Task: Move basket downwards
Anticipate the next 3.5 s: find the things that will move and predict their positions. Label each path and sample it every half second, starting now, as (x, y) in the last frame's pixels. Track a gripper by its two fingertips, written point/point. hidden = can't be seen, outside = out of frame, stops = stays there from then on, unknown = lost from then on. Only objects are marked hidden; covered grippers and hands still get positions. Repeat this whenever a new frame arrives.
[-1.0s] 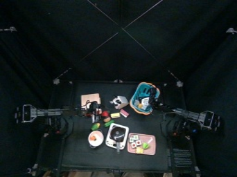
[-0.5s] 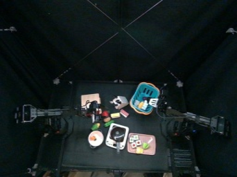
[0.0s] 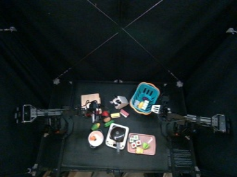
teal basket with orange rim: (145, 98) (144, 100) (143, 101) (143, 104) (142, 109) (140, 113) (141, 116) (140, 116)
white slotted spatula: (157, 109) (156, 108) (155, 107) (155, 109) (154, 113) (152, 117) (153, 118) (152, 119)
robot's right gripper: (150, 106)/(157, 107) (148, 104)/(154, 105) (150, 105)/(152, 105) (149, 107)/(152, 107) (149, 112)/(151, 113) (147, 116)/(149, 117) (148, 118)/(151, 118) (147, 119)/(151, 119)

